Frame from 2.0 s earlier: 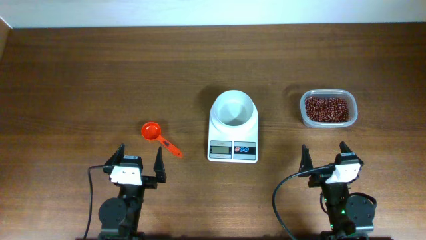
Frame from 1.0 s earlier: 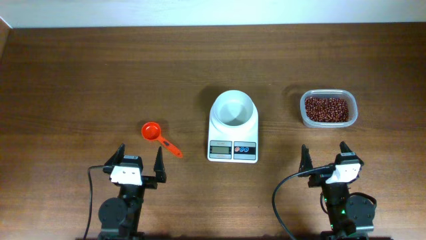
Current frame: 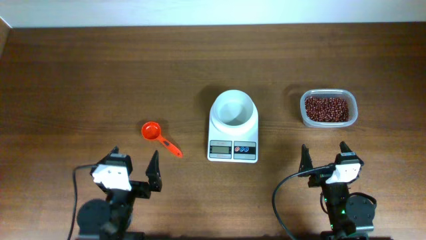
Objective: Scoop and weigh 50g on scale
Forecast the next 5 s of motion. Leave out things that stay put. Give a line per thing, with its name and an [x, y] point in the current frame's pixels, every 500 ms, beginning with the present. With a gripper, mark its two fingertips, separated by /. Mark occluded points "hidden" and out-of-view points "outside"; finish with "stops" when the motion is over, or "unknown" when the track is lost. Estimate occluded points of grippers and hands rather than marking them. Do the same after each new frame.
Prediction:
orange measuring scoop: [159, 137] [159, 137] [159, 137] [157, 137] [155, 141] [189, 163] [209, 169] [217, 171] [216, 164] [218, 153] [227, 150]
robot's left gripper: [119, 148]/[157, 152] [132, 142]/[165, 135] [135, 140]/[152, 124] [142, 131]/[142, 131] [129, 136]/[129, 136] [174, 162]/[174, 162] [200, 170]/[200, 170] [200, 170]/[200, 169] [195, 164]/[195, 164] [196, 150]/[196, 150] [211, 148]/[211, 148]
robot's right gripper: [305, 146]/[340, 143] [305, 146]/[340, 143] [305, 146]/[340, 143] [305, 146]/[340, 143] [305, 146]/[340, 143] [305, 146]/[340, 143] [305, 146]/[340, 143] [305, 146]/[340, 143] [305, 146]/[340, 143] [295, 148]/[324, 144] [269, 171]/[270, 168]

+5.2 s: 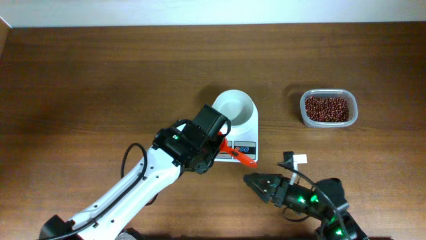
orange measuring scoop: [230, 149] [228, 153] [248, 171] [282, 176] [325, 148] [331, 143] [331, 143] [331, 143] [319, 147] [290, 157] [288, 156]
robot's left gripper: [212, 149]/[212, 149] [210, 154]/[210, 154] [199, 156]/[214, 141] [194, 144]/[194, 144] [239, 147]/[239, 147] [236, 147]/[236, 147] [236, 145]/[236, 145] [236, 148]/[236, 148] [192, 138]/[228, 139] [149, 126]/[183, 147] [168, 121]/[185, 157]
robot's right gripper: [246, 177]/[252, 176] [226, 158]/[229, 157] [226, 163]/[226, 163] [292, 181]/[292, 181] [328, 156]/[328, 156] [331, 155]/[331, 155] [331, 155]/[331, 155] [331, 155]/[331, 155] [332, 152]/[332, 152] [291, 165]/[291, 165] [291, 164]/[292, 164]

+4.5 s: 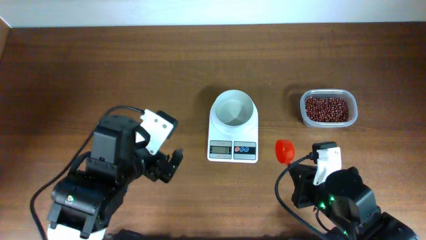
orange measuring scoop: [288, 157] [288, 156] [304, 140] [314, 131] hidden [339, 113] [337, 112] [342, 114] [335, 109] [283, 108] [256, 105]
robot's left gripper: [151, 128]/[184, 150] [170, 122]/[186, 158] [176, 128]/[190, 162] stops
robot's right gripper: [291, 166]/[291, 166] [292, 164]/[292, 164] [295, 165]/[295, 165] [330, 122]/[330, 122] [339, 114]/[340, 114] [342, 115]/[342, 115] [341, 117]/[341, 117] [347, 121]/[347, 121] [347, 114]/[347, 114] [279, 111]/[279, 111] [264, 109]/[264, 109]

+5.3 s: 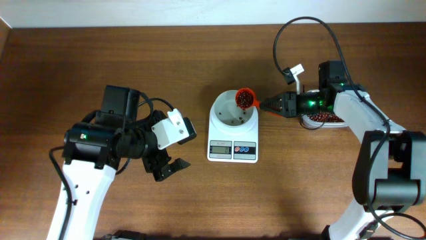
orange measuring scoop: [253, 102] [245, 106] [246, 105] [247, 103] [248, 103] [245, 105] [243, 107] [244, 106] [329, 102] [337, 112] [335, 105]
robot's right gripper: [260, 105]/[260, 105] [253, 108]/[254, 108] [252, 109]/[253, 109] [252, 108]/[253, 108] [252, 106]/[252, 106] [253, 111]/[253, 111] [248, 111]/[248, 111] [250, 108]/[250, 108] [338, 107]/[338, 107] [334, 116]/[334, 116] [341, 112]/[341, 112]

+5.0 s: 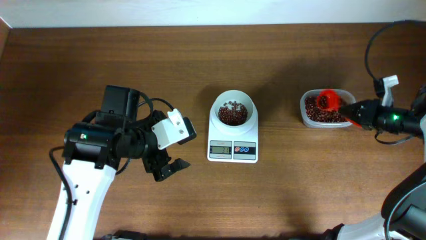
orange measuring scoop: [335, 105] [271, 104] [253, 102] [283, 98] hidden hidden [341, 110] [318, 100] [260, 96] [250, 101] [250, 102]
robot's right gripper: [340, 110]/[340, 110] [257, 103]/[257, 103] [249, 106]/[249, 106] [331, 107]/[331, 107] [336, 110]/[336, 110] [325, 116]/[325, 116] [344, 115]/[345, 115] [328, 101]/[328, 101] [265, 99]/[265, 99] [251, 105]/[251, 105] [249, 106]/[249, 106]

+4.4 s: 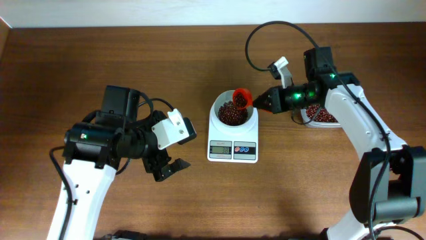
robot's right gripper: [254, 103]/[254, 103] [250, 105]/[250, 105] [247, 103]/[247, 103] [252, 106]/[252, 106] [250, 104]/[251, 104] [249, 106]/[249, 106] [250, 108]/[250, 108] [251, 107]/[251, 107] [248, 106]/[248, 106] [249, 107]/[249, 107] [286, 93]/[286, 93]

